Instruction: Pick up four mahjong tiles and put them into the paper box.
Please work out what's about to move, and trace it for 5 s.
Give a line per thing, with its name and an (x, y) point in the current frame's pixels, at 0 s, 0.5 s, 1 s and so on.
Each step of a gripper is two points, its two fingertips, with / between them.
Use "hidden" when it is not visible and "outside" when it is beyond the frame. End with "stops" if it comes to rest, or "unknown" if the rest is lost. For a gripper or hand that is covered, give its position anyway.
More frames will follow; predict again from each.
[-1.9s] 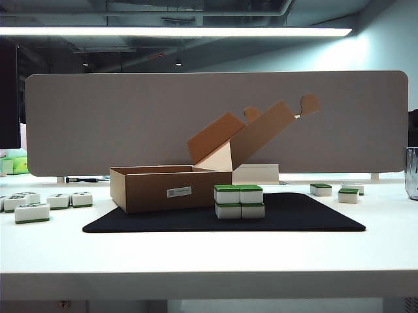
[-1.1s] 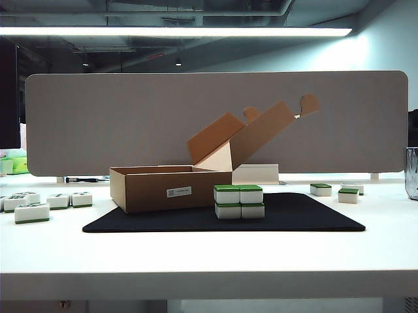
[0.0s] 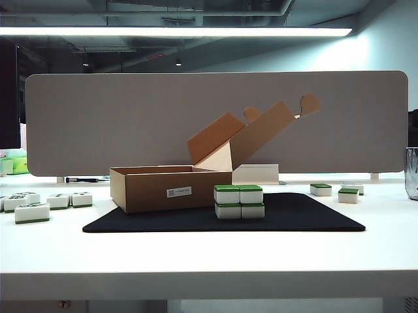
robot's left gripper: outside outside outside outside outside (119, 45)/(119, 44) (199, 99)/(199, 99) (229, 130)/(229, 130) (248, 142)/(248, 142) (234, 151)/(271, 133) (213, 167)/(259, 160)

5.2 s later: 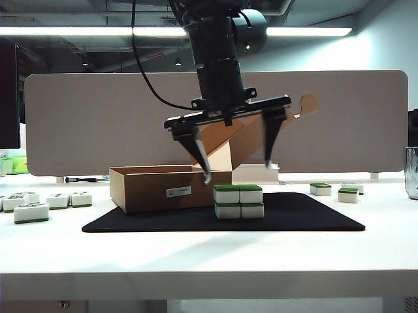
green and white mahjong tile: (227, 194) (223, 194) (220, 194) (216, 160) (170, 125) (154, 157) (148, 175) hidden hidden hidden hidden
green and white mahjong tile: (251, 194) (247, 194) (243, 194) (240, 157) (192, 124) (175, 156) (168, 174) hidden hidden hidden hidden
green and white mahjong tile: (228, 211) (224, 211) (220, 211) (217, 175) (171, 139) hidden hidden hidden hidden hidden hidden
green and white mahjong tile: (252, 210) (248, 210) (244, 210) (242, 173) (194, 138) hidden hidden hidden hidden hidden hidden
robot's left gripper: (211, 175)/(266, 166) (211, 201)/(266, 195) (210, 208)/(257, 207) (219, 215)/(257, 213) (171, 140)/(202, 139) (145, 169)/(174, 171) (151, 198)/(179, 201) (146, 197)/(185, 200) (140, 138)/(179, 138) (130, 74)/(137, 74) outside

